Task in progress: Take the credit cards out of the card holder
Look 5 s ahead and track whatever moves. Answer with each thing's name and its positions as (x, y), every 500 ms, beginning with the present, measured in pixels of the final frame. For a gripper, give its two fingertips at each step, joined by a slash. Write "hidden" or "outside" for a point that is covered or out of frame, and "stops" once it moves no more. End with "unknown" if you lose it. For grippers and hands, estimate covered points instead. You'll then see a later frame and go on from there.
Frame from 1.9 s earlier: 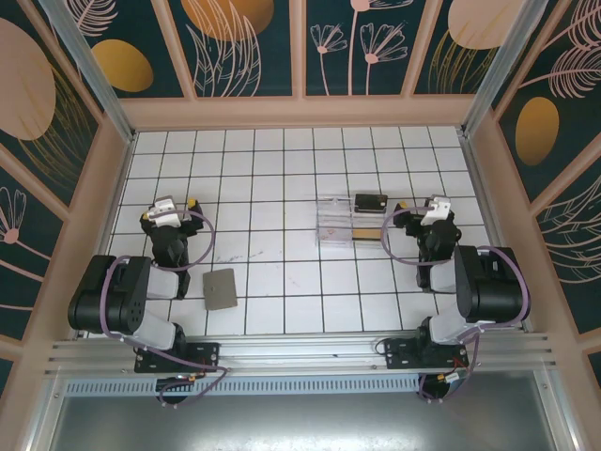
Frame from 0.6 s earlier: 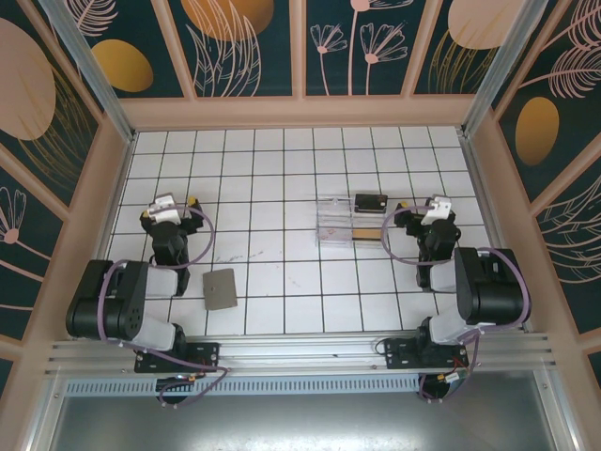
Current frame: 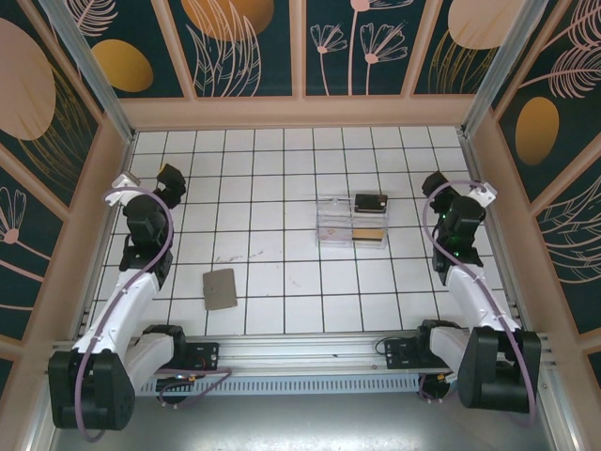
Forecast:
grey card holder: (220, 289) (220, 289) (220, 289) (232, 290) (252, 290) (254, 290) (254, 290) (285, 293) stops
robot's left gripper: (140, 190)/(165, 167) (175, 222)/(196, 205) (190, 272)/(211, 253) (212, 282)/(232, 265) (246, 267)/(265, 251) (227, 251)/(251, 237) (239, 286)/(256, 276) (272, 286)/(289, 276) (266, 278)/(285, 274) (265, 278)/(284, 277) (268, 280)/(280, 280)
robot's right gripper: (440, 174)/(464, 196) (372, 177)/(398, 189) (323, 202)/(352, 204) (323, 200)/(352, 201) (294, 233)/(321, 225) (278, 291)/(294, 279) (278, 290)/(293, 279) (295, 273)/(309, 266) (309, 278)/(318, 275) (313, 289)/(313, 289) (308, 278)/(309, 278)

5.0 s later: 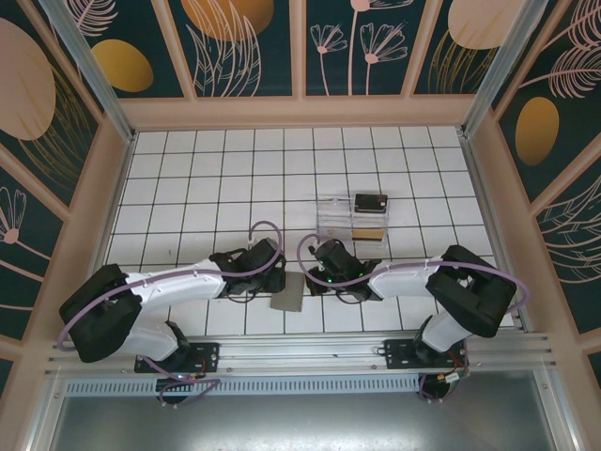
grey card holder: (288, 291) (288, 291) (290, 290) (289, 289) (288, 289) (287, 288) (285, 288) (284, 288) (284, 285) (284, 280) (284, 276)
robot's left gripper: (268, 279)/(280, 280) (273, 287)/(287, 289) (275, 287)/(287, 288) (275, 286)/(288, 288) (276, 284)/(286, 285) (274, 285)/(289, 287) (276, 285)/(285, 286) (274, 282)/(275, 282) (254, 282)/(255, 282) (278, 260)/(279, 260) (273, 261)/(274, 261)
robot's right gripper: (308, 278)/(309, 278) (308, 278)/(309, 278) (307, 278)/(308, 278) (307, 277)/(308, 277) (298, 278)/(299, 278) (299, 281)/(299, 281) (298, 281)/(299, 281) (297, 280)/(297, 280) (298, 277)/(300, 277) (300, 264)/(311, 260) (305, 260)/(319, 257)

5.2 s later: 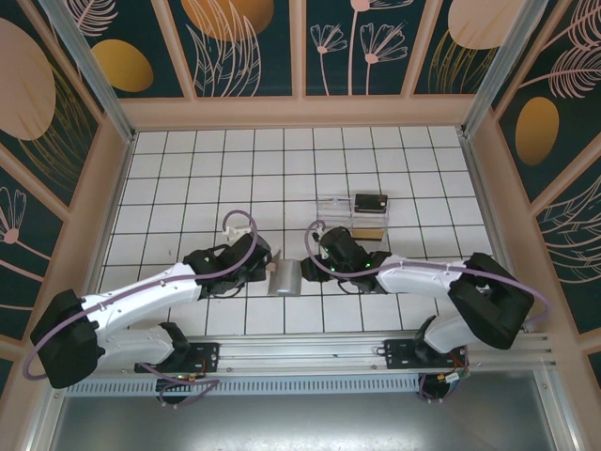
grey card holder: (283, 276) (274, 278) (269, 278) (269, 276) (277, 273) (278, 272) (279, 272) (281, 272) (285, 272) (290, 271) (294, 270)
robot's left gripper: (255, 264)/(256, 264) (230, 274)/(231, 274) (225, 279)/(226, 279) (229, 280)/(230, 280) (235, 280)/(235, 280) (236, 280)/(237, 280) (239, 261)/(265, 260) (252, 268)/(274, 268) (248, 274)/(256, 274) (249, 273)/(254, 273) (262, 246)/(275, 246)
robot's right gripper: (304, 267)/(315, 264) (295, 273)/(305, 271) (292, 275)/(299, 274) (295, 271)/(296, 271) (302, 265)/(303, 265) (301, 267)/(301, 267) (301, 267)/(301, 267) (301, 267)/(301, 267) (312, 267)/(316, 267) (315, 262)/(319, 261) (309, 278)/(314, 277)

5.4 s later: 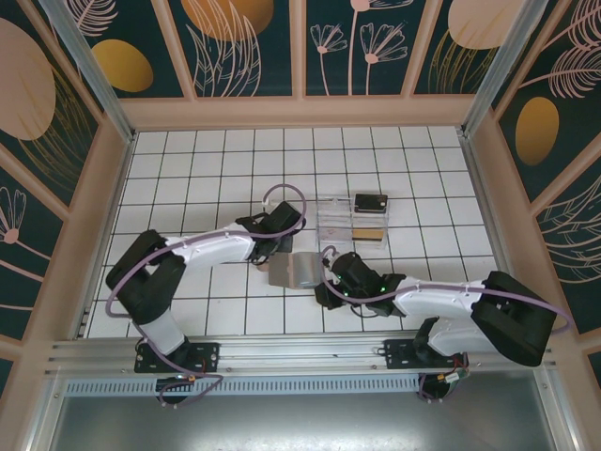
grey card holder: (297, 270) (293, 277) (281, 280) (284, 276) (287, 272) (290, 269) (293, 268) stops
robot's left gripper: (273, 236)/(280, 237) (264, 265)/(266, 265) (256, 286)/(260, 286) (256, 247)/(260, 246) (255, 247)/(258, 246) (255, 266)/(257, 265) (241, 251)/(261, 245) (237, 243)/(264, 238) (257, 256)/(273, 252) (268, 263)/(279, 260) (273, 262)/(284, 259)
robot's right gripper: (317, 293)/(322, 292) (314, 290)/(318, 289) (297, 270)/(301, 269) (291, 270)/(296, 268) (288, 296)/(292, 294) (304, 267)/(309, 265) (304, 270)/(311, 268) (324, 273)/(329, 273) (319, 258)/(323, 257) stops

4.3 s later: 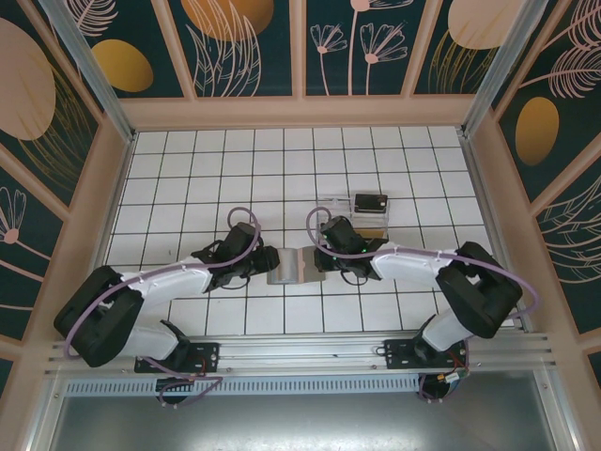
robot's left gripper: (265, 260)/(276, 258) (272, 262)/(283, 260) (273, 264)/(285, 261) (277, 262)/(298, 257) (279, 261)/(303, 256) (280, 260)/(303, 255) (289, 258)/(308, 254) (302, 256)/(320, 252) (300, 252)/(314, 249) (293, 257)/(299, 255) (293, 260)/(301, 257)
robot's right gripper: (318, 257)/(322, 257) (319, 260)/(323, 260) (318, 260)/(322, 260) (318, 260)/(322, 260) (318, 260)/(322, 260) (317, 260)/(321, 260) (317, 260)/(322, 260) (325, 259)/(330, 259) (331, 257)/(334, 257) (323, 260)/(325, 260) (322, 262)/(323, 262)

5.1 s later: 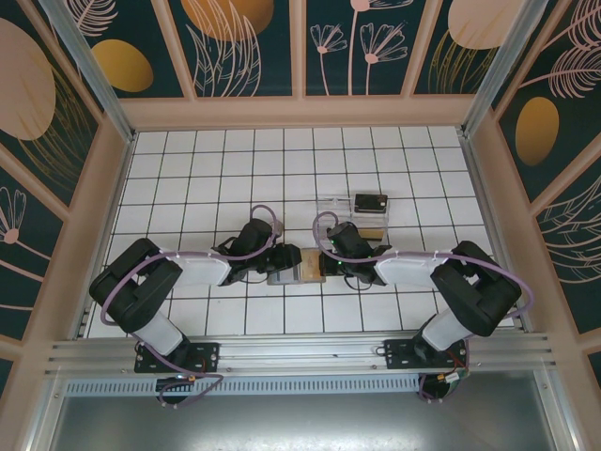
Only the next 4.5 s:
robot's left gripper: (294, 260)/(302, 258) (295, 261)/(303, 258) (295, 265)/(302, 263) (294, 265)/(301, 263) (295, 266)/(299, 264) (295, 265)/(296, 265) stops

